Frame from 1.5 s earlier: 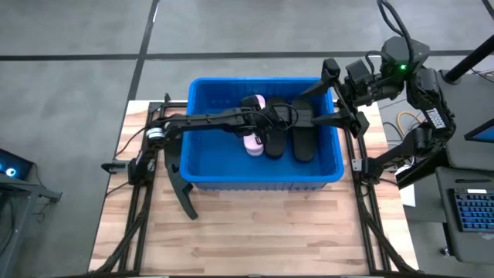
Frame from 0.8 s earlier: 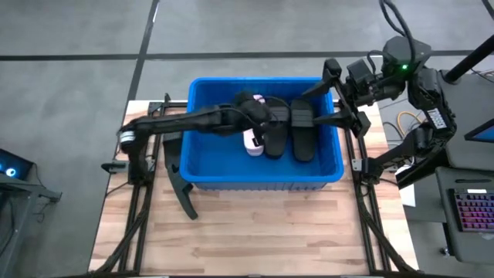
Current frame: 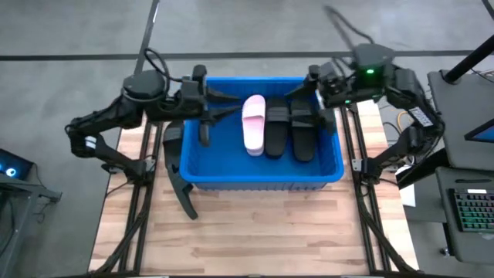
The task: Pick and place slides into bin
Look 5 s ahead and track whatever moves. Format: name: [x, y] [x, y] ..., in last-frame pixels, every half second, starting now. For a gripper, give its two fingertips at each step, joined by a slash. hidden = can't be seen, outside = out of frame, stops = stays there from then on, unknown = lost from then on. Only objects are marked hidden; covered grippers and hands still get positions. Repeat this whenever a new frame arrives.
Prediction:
robot's left gripper: [239, 96]/[239, 103] [204, 92]/[204, 93] [162, 80]/[162, 81] [143, 90]/[143, 90] [167, 114]/[168, 115] [172, 132]/[175, 141] [167, 137]/[171, 146] [165, 126]/[170, 134] [167, 125]/[170, 133] [167, 129]/[169, 138] [167, 133]/[170, 140]
robot's right gripper: [288, 117]/[284, 98] [253, 94]/[259, 79] [273, 55]/[274, 54] [278, 56]/[278, 56] [276, 60]/[276, 60] [275, 63]/[275, 63] stops

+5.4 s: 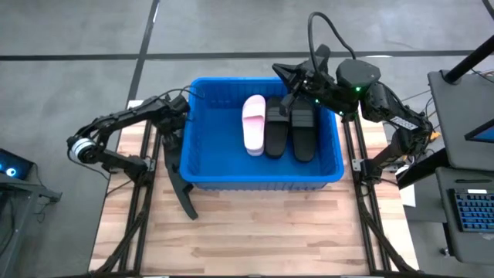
black slide sandal: [174, 147] [173, 137] [174, 135] [174, 134] [171, 132] [164, 124] [163, 110] [173, 96] [199, 89] [230, 89] [245, 94]
robot's left gripper: [168, 132]/[171, 140] [165, 128]/[169, 135] [169, 124]/[173, 131] [163, 127]/[167, 133] [165, 128]/[165, 128] [159, 117]/[159, 117] [160, 100]/[160, 100] [166, 84]/[166, 84] [189, 75]/[189, 75] [223, 78]/[223, 78] [235, 80]/[235, 80]
robot's right gripper: [274, 65]/[274, 65] [274, 65]/[274, 65] [274, 64]/[274, 64] [274, 64]/[274, 64] [274, 64]/[274, 64] [274, 63]/[274, 63] [274, 64]/[274, 64] [274, 63]/[274, 63] [287, 55]/[287, 54] [321, 49]/[321, 49] [342, 50]/[342, 50]

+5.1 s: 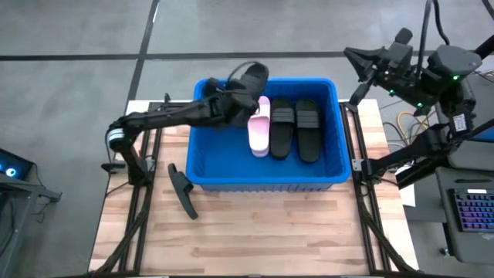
black slide sandal: [247, 95] [234, 112] [232, 129] [227, 131] [225, 130] [222, 130] [220, 130] stops
robot's left gripper: [237, 83]/[237, 83] [228, 100]/[228, 100] [222, 120]/[222, 120] [217, 122]/[217, 122] [214, 120]/[215, 120] [212, 120]/[220, 123] [216, 123]/[227, 131] [221, 120]/[232, 130] [214, 124]/[220, 137] [189, 150]/[190, 165] [175, 174]/[176, 189]
robot's right gripper: [344, 50]/[344, 50] [344, 56]/[344, 56] [343, 58]/[343, 58] [343, 58]/[343, 58] [343, 59]/[343, 59] [343, 59]/[343, 59] [343, 59]/[343, 59] [343, 59]/[343, 59] [336, 64]/[336, 64] [303, 81]/[303, 81] [286, 81]/[286, 81]

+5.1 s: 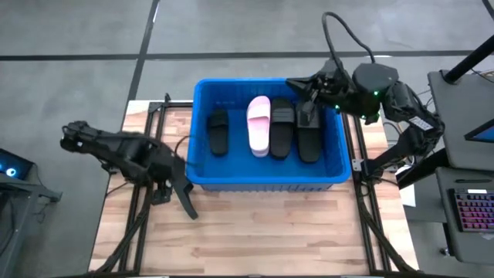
robot's left gripper: [172, 178]/[172, 194] [171, 184]/[179, 197] [180, 187]/[188, 200] [185, 182]/[193, 195] [181, 184]/[190, 197] [177, 184]/[186, 196] [177, 183]/[187, 194] [177, 181]/[187, 192] [171, 187]/[181, 197] [162, 185]/[172, 195] [161, 186]/[166, 191]

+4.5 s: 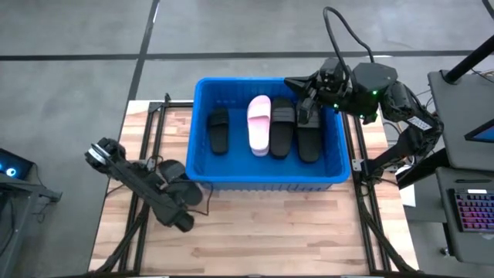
black slide sandal: [181, 183] [181, 183] [181, 183] [180, 184] [178, 185] [178, 185] [175, 194] [170, 204] [160, 218] [177, 198] [192, 175]
robot's left gripper: [162, 185]/[172, 195] [161, 186]/[166, 191] [166, 184]/[173, 192] [166, 176]/[174, 185] [163, 173]/[170, 180] [166, 176]/[167, 178] [167, 181]/[167, 181] [168, 192]/[168, 192] [167, 202]/[167, 202] [183, 202]/[183, 202] [192, 156]/[192, 156]

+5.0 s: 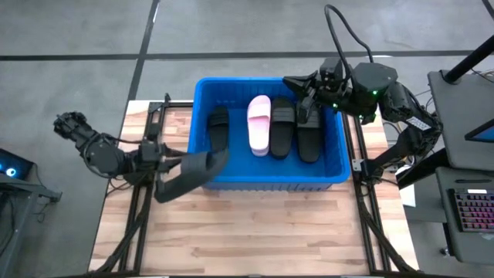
black slide sandal: [192, 175] [216, 142] [236, 115] [242, 104] [237, 105] [227, 118] [218, 122] stops
robot's left gripper: [192, 156]/[192, 156] [203, 117]/[203, 117] [227, 96]/[227, 96] [237, 91]/[237, 91] [231, 92]/[231, 92] [220, 106]/[220, 106] [210, 109]/[210, 109] [208, 114]/[208, 114] [206, 116]/[209, 120] [209, 115]/[215, 126] [212, 109]/[217, 123]
robot's right gripper: [284, 79]/[284, 79] [289, 76]/[289, 76] [315, 63]/[315, 63] [328, 59]/[328, 59] [335, 60]/[335, 60] stops

